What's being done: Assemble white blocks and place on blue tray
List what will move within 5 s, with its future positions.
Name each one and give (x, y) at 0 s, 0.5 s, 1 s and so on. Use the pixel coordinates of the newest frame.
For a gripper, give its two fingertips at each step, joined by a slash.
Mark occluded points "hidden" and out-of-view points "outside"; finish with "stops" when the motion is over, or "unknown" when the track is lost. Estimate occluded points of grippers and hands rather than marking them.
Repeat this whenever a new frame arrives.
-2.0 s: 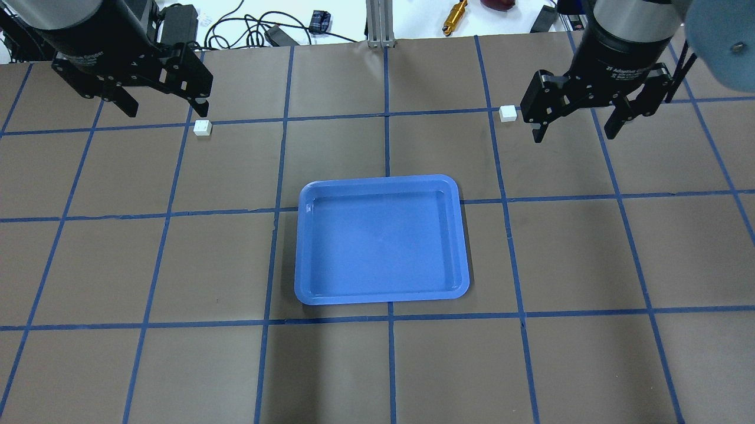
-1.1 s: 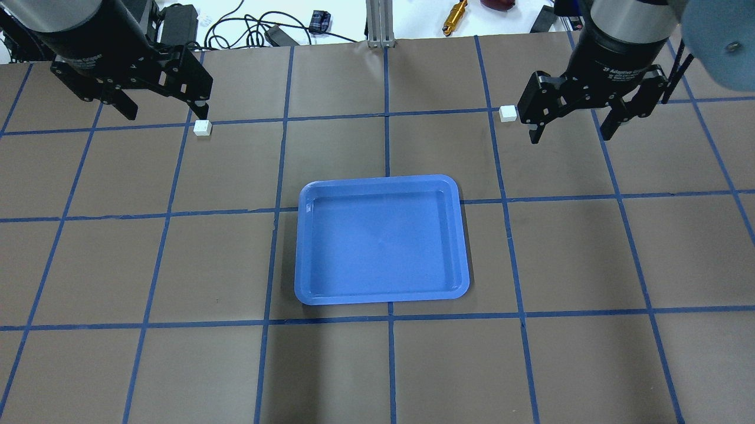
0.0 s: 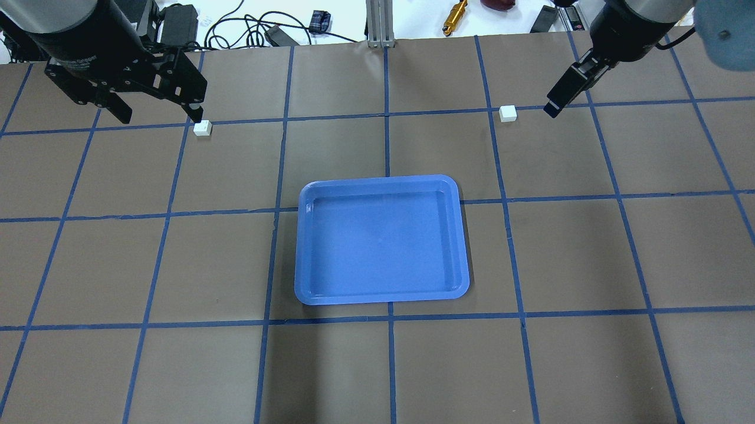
white block: (203, 128) (203, 128) (203, 128) (203, 128) (203, 128) (203, 128) (203, 128) (203, 128) (203, 128) (210, 124) (238, 130)
robot's left gripper: (133, 119)/(197, 117) (146, 112)/(203, 110) (185, 105)/(231, 105) (188, 106)/(228, 107) (182, 115)/(219, 116) (182, 126)/(218, 126) (184, 126)/(219, 126) (188, 128)/(220, 129) (198, 131)/(212, 131) (202, 126)/(215, 126) (224, 135)/(238, 135)
robot's right gripper: (549, 112)/(583, 85) (559, 102)/(580, 72) (554, 98)/(562, 65) (548, 95)/(545, 60) (535, 104)/(529, 70) (522, 115)/(518, 83) (519, 120)/(516, 90) (517, 129)/(513, 100) (515, 130)/(511, 104) stops

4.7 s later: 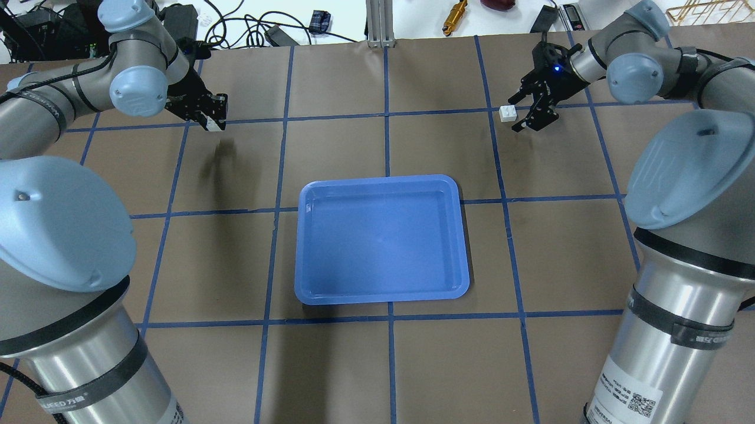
white block: (214, 122) (256, 136) (298, 150) (324, 178) (344, 211) (351, 218) (356, 225) (360, 231) (365, 237) stops
white block: (507, 113) (508, 110) (508, 107) (502, 104) (492, 100) (482, 135) (471, 164) (454, 178) (437, 192) (426, 199) (418, 203)
robot's left gripper: (211, 128)/(224, 127) (239, 138)/(254, 138) (295, 154)/(311, 153) (327, 187)/(344, 186) (339, 214)/(356, 212) (346, 223)/(362, 221) (351, 230)/(368, 228) (358, 237)/(373, 235) (358, 239)/(376, 236) (354, 240)/(381, 236) (338, 229)/(372, 222)
robot's right gripper: (513, 128)/(509, 103) (510, 126)/(508, 109) (510, 118)/(508, 107) (509, 103)/(508, 91) (495, 110)/(495, 97) (489, 149)/(488, 135) (468, 174)/(468, 159) (447, 193)/(447, 178) (437, 203)/(437, 187) (428, 208)/(428, 193) (419, 210)/(419, 195)

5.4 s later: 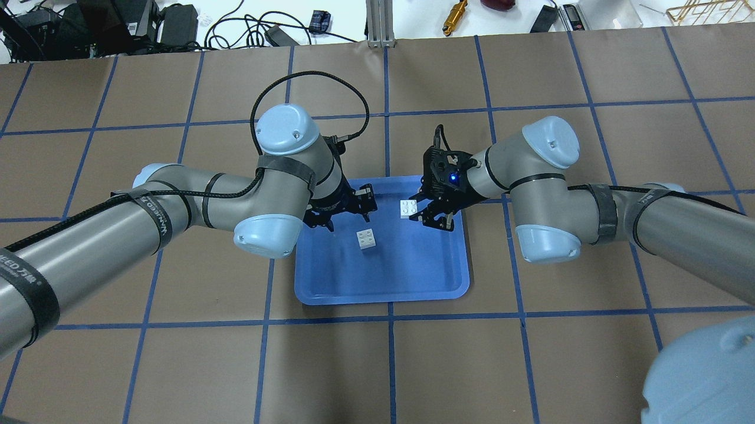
white block: (408, 208) (400, 218) (396, 226) (393, 230) (388, 232) stops
robot's left gripper: (334, 227)/(367, 218) (332, 238)/(352, 232) (340, 238)/(347, 235) (350, 240)/(351, 239) (355, 243)/(355, 243) (359, 245)/(359, 245) (360, 245)/(360, 245) (361, 245)/(361, 245) (361, 244)/(362, 244) (362, 243)/(362, 243) (356, 235)/(360, 233)
robot's right gripper: (411, 217)/(411, 202) (402, 227)/(402, 212) (399, 236)/(398, 220) (396, 239)/(396, 223) (392, 241)/(392, 225) (388, 242)/(388, 227) (387, 242)/(387, 227) (388, 250)/(390, 219) (389, 250)/(392, 211) (387, 243)/(394, 205) (387, 226)/(401, 190)

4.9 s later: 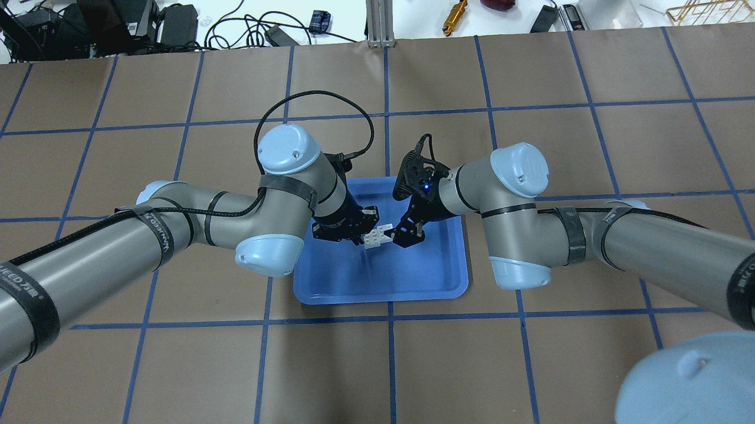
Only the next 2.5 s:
robot's left gripper: (360, 240)/(362, 239) (340, 219)/(360, 214) (278, 182)/(326, 175) (201, 133)/(258, 123) (169, 121)/(227, 109) (163, 118)/(223, 113)
robot's right gripper: (386, 232)/(398, 195) (391, 209)/(412, 177) (419, 178)/(449, 152) (465, 158)/(510, 144) (524, 169)/(582, 169) (542, 176)/(607, 182)

